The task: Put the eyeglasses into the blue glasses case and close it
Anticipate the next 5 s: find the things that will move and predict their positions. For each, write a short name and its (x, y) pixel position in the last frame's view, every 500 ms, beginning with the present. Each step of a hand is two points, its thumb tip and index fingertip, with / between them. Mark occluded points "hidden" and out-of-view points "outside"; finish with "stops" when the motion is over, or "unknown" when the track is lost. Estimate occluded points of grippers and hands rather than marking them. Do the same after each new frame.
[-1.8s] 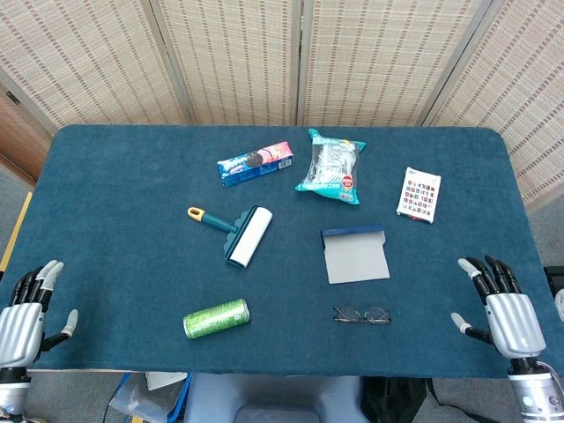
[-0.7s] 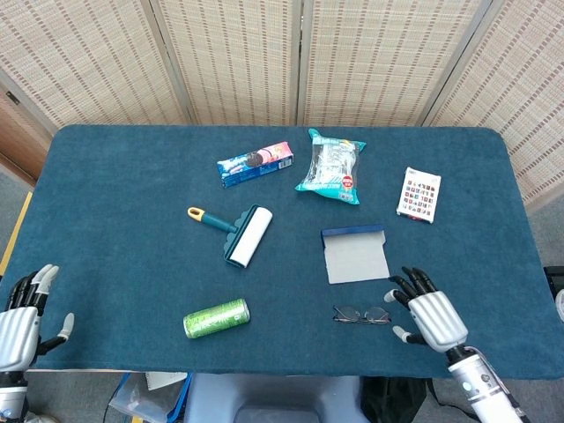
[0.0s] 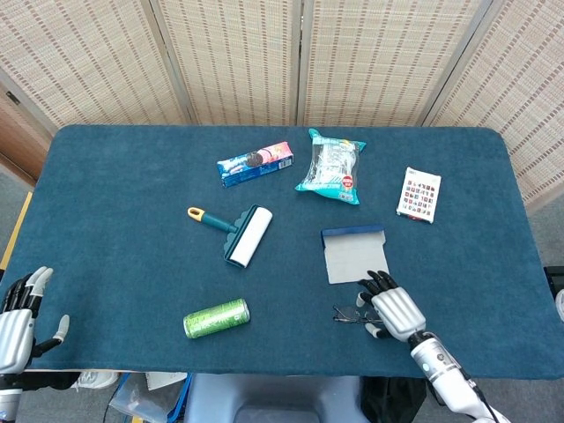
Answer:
thin-framed eyeglasses: (362, 315) (362, 315) (362, 317) (365, 317) (370, 313) (374, 274) (361, 256) (356, 257) (352, 258) stops
right robot hand: (368, 326)/(359, 304) (366, 325)/(359, 308) (363, 322)/(360, 312) (365, 319)/(363, 313) (370, 313)/(368, 307) (380, 276)/(378, 267) (368, 258)/(365, 249) (363, 254)/(357, 237) (359, 255)/(348, 226) (359, 274)/(337, 221) (345, 268)/(322, 218)

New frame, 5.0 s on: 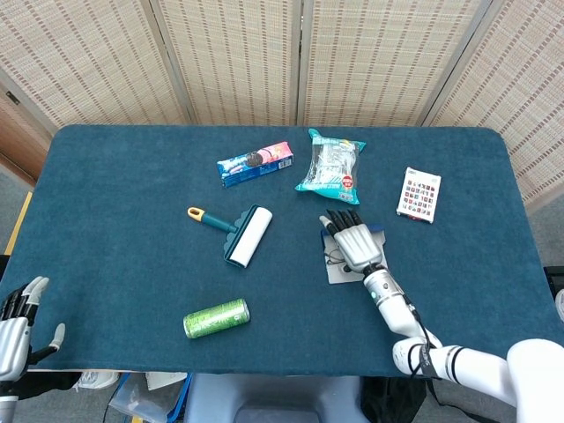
thin-framed eyeglasses: (352, 257) (353, 249) (357, 249) (357, 249) (352, 239) stops
right robot hand: (345, 268)/(322, 218) (346, 257)/(328, 208) (352, 258)/(332, 207) (361, 252)/(345, 204) (354, 243)/(339, 196) (352, 244)/(337, 197) (362, 253)/(342, 196) (382, 280)/(366, 229) stops

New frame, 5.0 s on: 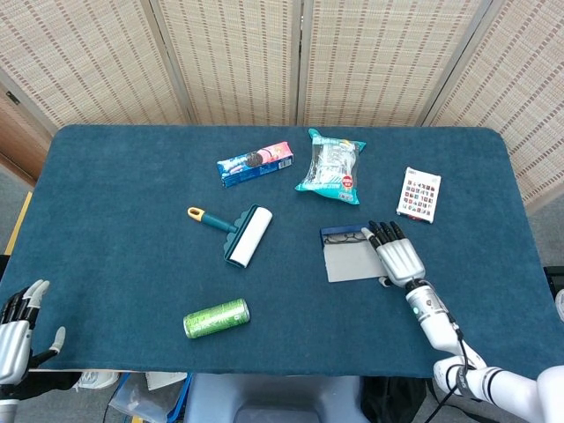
thin-framed eyeglasses: (351, 238) (347, 234) (340, 226) (337, 223) (337, 223) (337, 223) (341, 237) (357, 263) hidden hidden hidden
blue glasses case: (354, 253) (352, 249) (342, 237) (338, 231) (337, 229) (337, 229) (342, 242) (357, 267) stops
right robot hand: (381, 279)/(363, 230) (378, 276)/(360, 227) (370, 259)/(354, 218) (357, 251)/(346, 220) (347, 249)/(341, 226) (345, 249)/(341, 228) (353, 261)/(350, 241) (372, 282)/(368, 263) (369, 272)/(363, 256) (362, 262)/(352, 237) (362, 262)/(345, 223)

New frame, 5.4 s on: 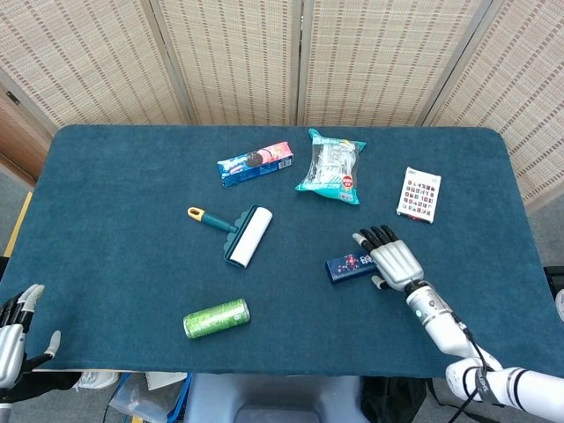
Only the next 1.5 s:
blue glasses case: (355, 265) (351, 262) (343, 256) (336, 252)
right robot hand: (374, 278)/(355, 236) (362, 273)/(347, 239) (354, 266)/(342, 235) (360, 263)/(343, 217)

